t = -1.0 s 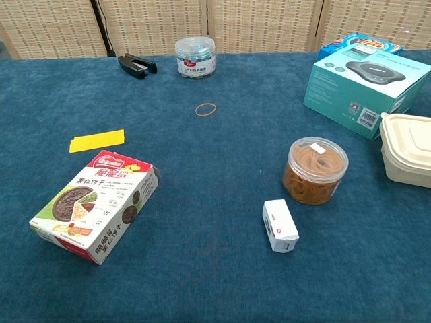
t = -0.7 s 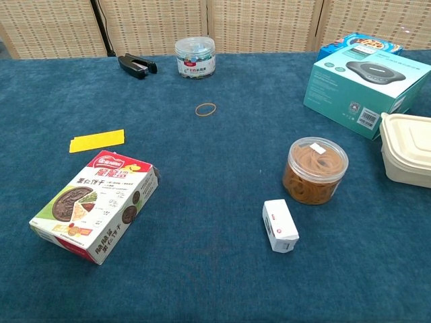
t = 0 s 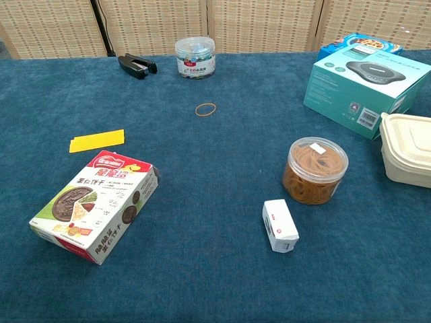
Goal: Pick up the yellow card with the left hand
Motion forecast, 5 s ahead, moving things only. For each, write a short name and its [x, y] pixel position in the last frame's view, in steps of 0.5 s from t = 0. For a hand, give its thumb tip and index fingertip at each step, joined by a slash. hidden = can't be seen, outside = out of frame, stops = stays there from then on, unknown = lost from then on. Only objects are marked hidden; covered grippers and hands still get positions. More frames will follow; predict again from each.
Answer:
yellow card: [97, 141] [97, 141] [97, 141] [97, 141] [98, 140] [98, 140] [98, 140] [98, 140] [98, 140] [100, 139] [111, 130]
left robot hand: outside [13, 143]/[28, 68] [51, 149]/[65, 86] [61, 155]/[75, 95] [73, 150]/[86, 95] [76, 147]/[87, 123] [76, 147]/[80, 137] [76, 145]/[78, 141] [77, 143]/[79, 141] [79, 135]/[83, 133] [104, 116]/[108, 114]

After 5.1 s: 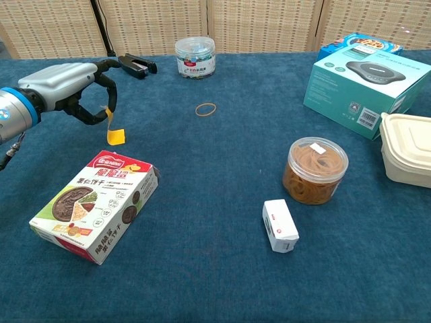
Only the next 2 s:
yellow card: [112, 129] [130, 101] hidden hidden hidden
left robot hand: [107, 113]/[111, 111] [118, 83]/[122, 80] outside outside outside

